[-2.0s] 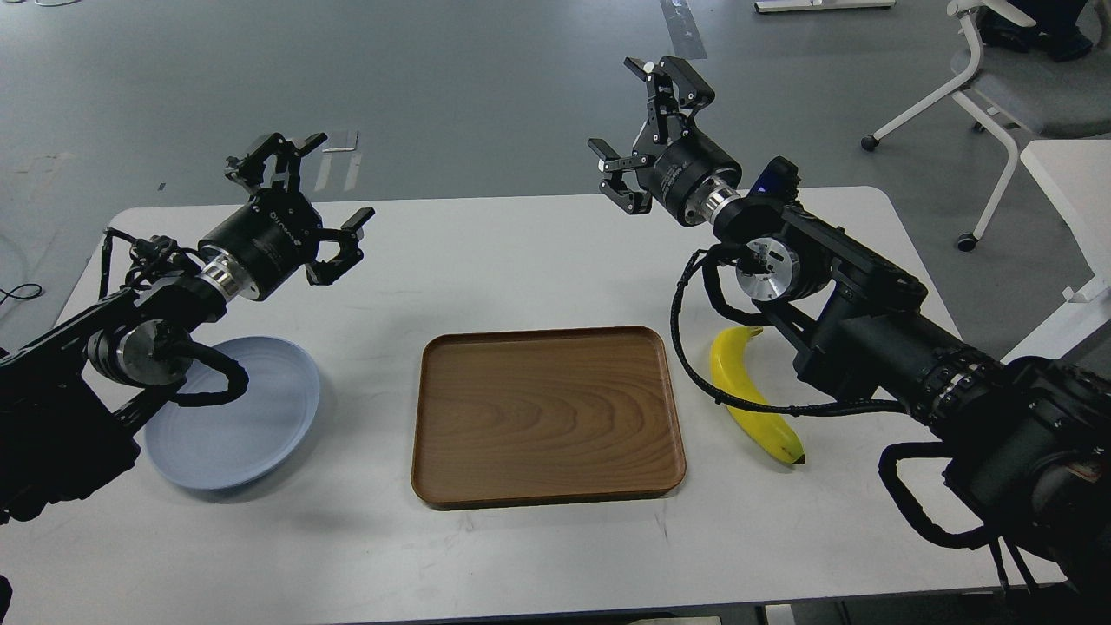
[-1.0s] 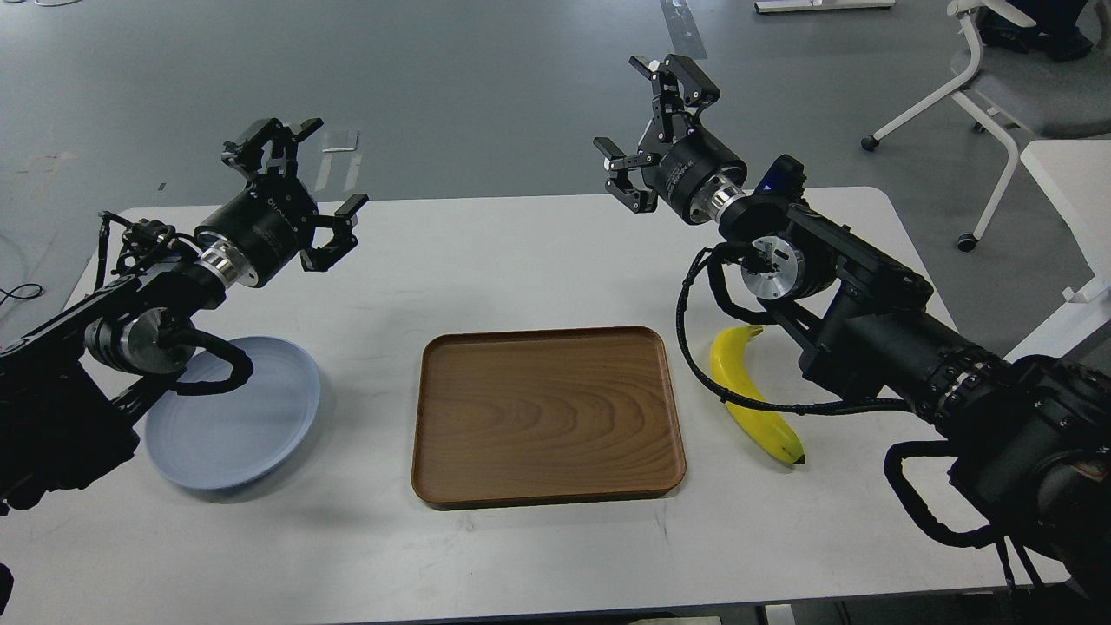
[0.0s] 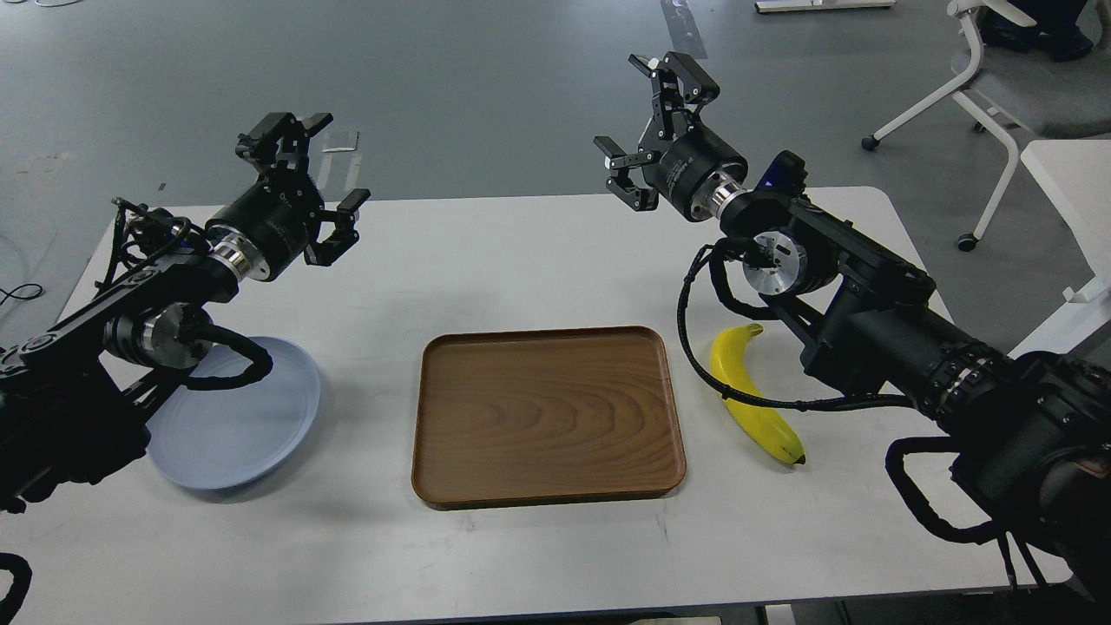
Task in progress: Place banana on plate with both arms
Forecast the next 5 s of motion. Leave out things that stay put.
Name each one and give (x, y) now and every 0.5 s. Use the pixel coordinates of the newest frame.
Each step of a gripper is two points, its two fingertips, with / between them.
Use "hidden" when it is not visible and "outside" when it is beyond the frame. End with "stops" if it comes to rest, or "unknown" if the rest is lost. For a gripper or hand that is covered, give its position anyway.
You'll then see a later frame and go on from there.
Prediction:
light blue plate: (234, 413) (234, 413) (234, 413) (234, 413) (234, 413) (234, 413) (236, 413) (251, 383) (287, 324) (391, 332) (487, 380)
robot's left gripper: (321, 122)/(358, 190) (322, 122)/(360, 189) (336, 93)/(333, 145) (352, 242)/(309, 229) (225, 322)/(173, 319) (183, 379)/(125, 379) (165, 394)/(142, 394) (154, 399)/(154, 399) (193, 319)/(193, 319) (392, 318)/(392, 318) (477, 369)/(477, 369)
robot's right gripper: (637, 65)/(603, 140) (641, 76)/(610, 151) (655, 72)/(626, 148) (702, 74)/(673, 147) (709, 81)/(680, 154) (703, 81)/(674, 154) (702, 82)/(674, 155) (704, 84)/(676, 157) (714, 75)/(684, 147) (722, 73)/(692, 146) (738, 77)/(707, 149)

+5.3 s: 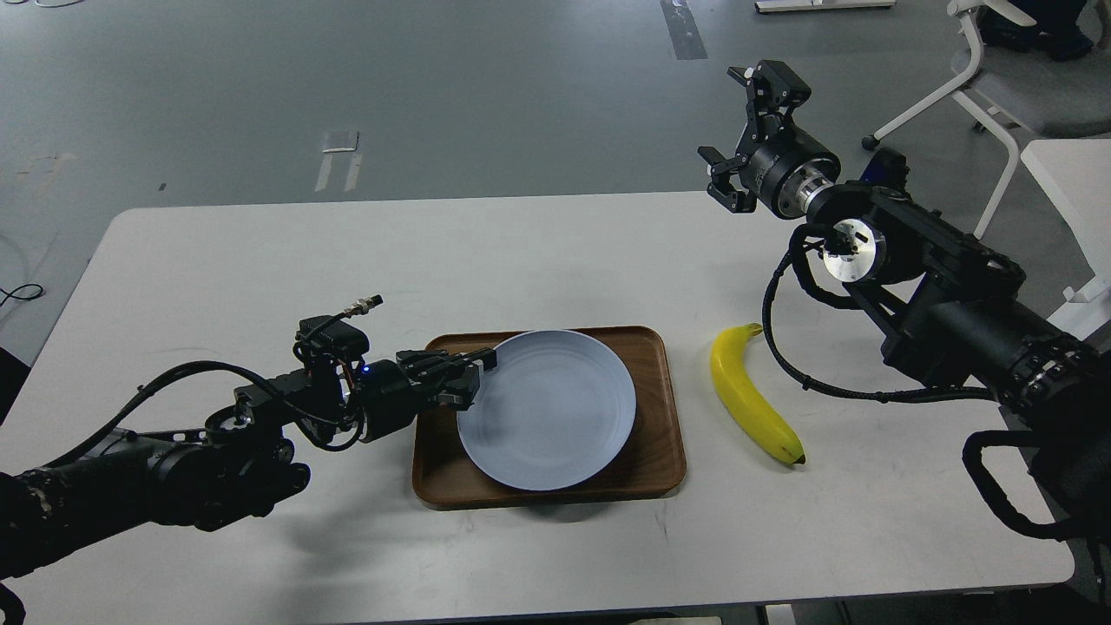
yellow banana: (750, 398) (750, 398) (750, 398) (750, 398) (750, 398) (750, 398) (743, 392) (737, 373) (646, 352) (567, 368) (533, 406)
robot's left gripper: (496, 361)/(496, 361) (508, 362)/(482, 350) (489, 274)/(444, 270) (276, 9)/(290, 82) (253, 43)/(274, 115) (258, 71)/(278, 140) (258, 86)/(277, 154) (259, 88)/(277, 156) (263, 88)/(281, 155) (240, 87)/(259, 155) (241, 95)/(260, 162)
robot's right gripper: (738, 75)/(707, 147) (749, 70)/(716, 143) (773, 58)/(741, 133) (719, 239)/(762, 246) (735, 349)/(784, 343) (721, 384)/(761, 372) (717, 382)/(729, 376) (715, 380)/(718, 378) (623, 315)/(623, 315) (532, 383)/(537, 377) (519, 373)/(565, 350)

